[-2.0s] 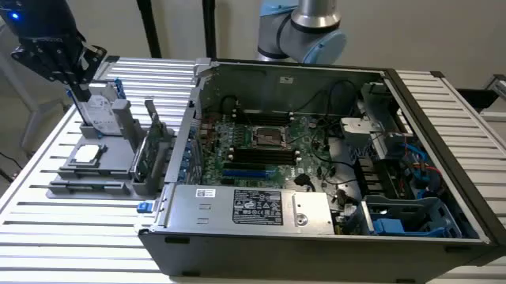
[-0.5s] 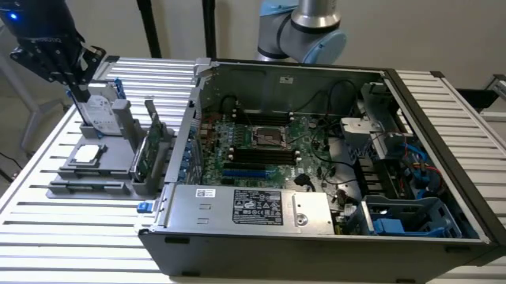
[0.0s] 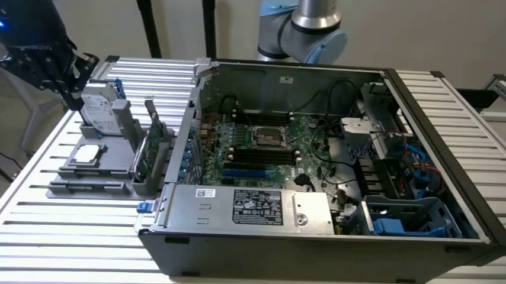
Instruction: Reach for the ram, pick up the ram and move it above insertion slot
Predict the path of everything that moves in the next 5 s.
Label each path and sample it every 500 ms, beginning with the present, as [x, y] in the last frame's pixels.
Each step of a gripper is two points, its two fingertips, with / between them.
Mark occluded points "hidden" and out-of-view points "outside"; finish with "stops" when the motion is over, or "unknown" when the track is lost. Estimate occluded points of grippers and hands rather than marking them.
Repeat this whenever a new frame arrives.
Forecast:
gripper: [81, 106]/[81, 106] [75, 116]/[75, 116] [70, 126]/[70, 126] [68, 129]/[68, 129] [68, 129]/[67, 129] stops

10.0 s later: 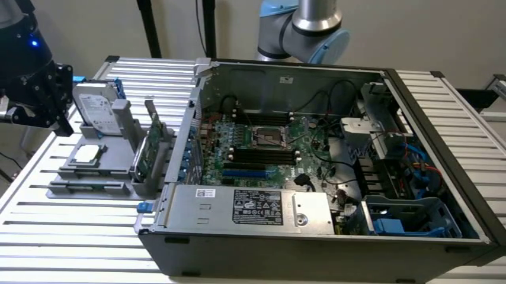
gripper: [67, 135]/[67, 135] [67, 135]/[67, 135] [67, 135]/[67, 136] [69, 133]/[66, 138] [71, 132]/[64, 144] [72, 134]/[64, 149] [73, 138]/[65, 153] [74, 142]/[66, 157] [76, 145]/[68, 160] [78, 149]/[71, 164] [80, 152]/[73, 167]

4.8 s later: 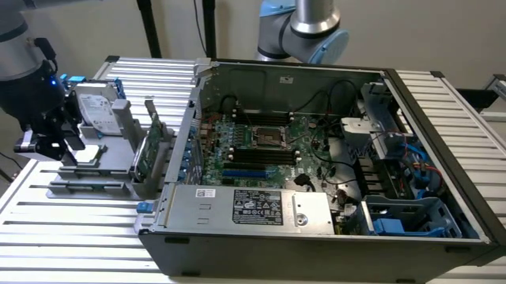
gripper: [79, 151]/[72, 166] [81, 154]/[74, 169] [84, 157]/[77, 172] [86, 161]/[79, 175] [87, 164]/[81, 178] [89, 167]/[83, 182] [91, 171]/[84, 186] [92, 175]/[85, 189] [94, 178]/[87, 192] stops

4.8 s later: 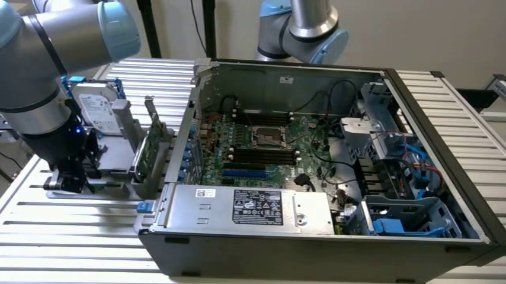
green RAM stick: [89, 187] [89, 187] [89, 187] [89, 187] [89, 187] [89, 187] [89, 187] [89, 186] [87, 184] [85, 178] [82, 172]
gripper: [96, 181]/[89, 195] [95, 181]/[89, 195] [95, 181]/[89, 195] [95, 181]/[88, 195] [93, 185]/[91, 191] [92, 187]/[92, 189] [92, 187]/[92, 189] [92, 187]/[92, 189] [92, 186]/[91, 188] [89, 182]/[88, 183] [84, 175]/[83, 177]

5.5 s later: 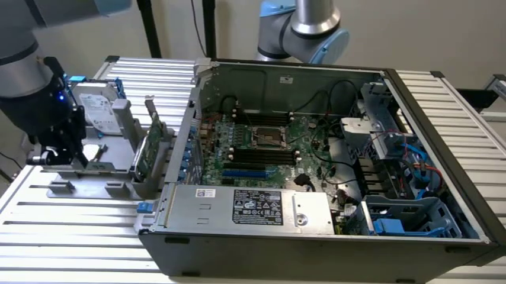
green RAM stick: [79, 166] [83, 159] [89, 150] [96, 140] [105, 131] [115, 122] [123, 112] [137, 111] [151, 109] [166, 108] [176, 107]
gripper: [82, 168]/[81, 169] [87, 160]/[86, 162] [95, 152]/[94, 153] [104, 143]/[104, 144] [114, 133]/[114, 135] [125, 123]/[125, 124] [135, 113]/[134, 114] [147, 110]/[147, 111] [162, 109]/[162, 110] [177, 108]/[177, 109] [193, 107]/[193, 108]

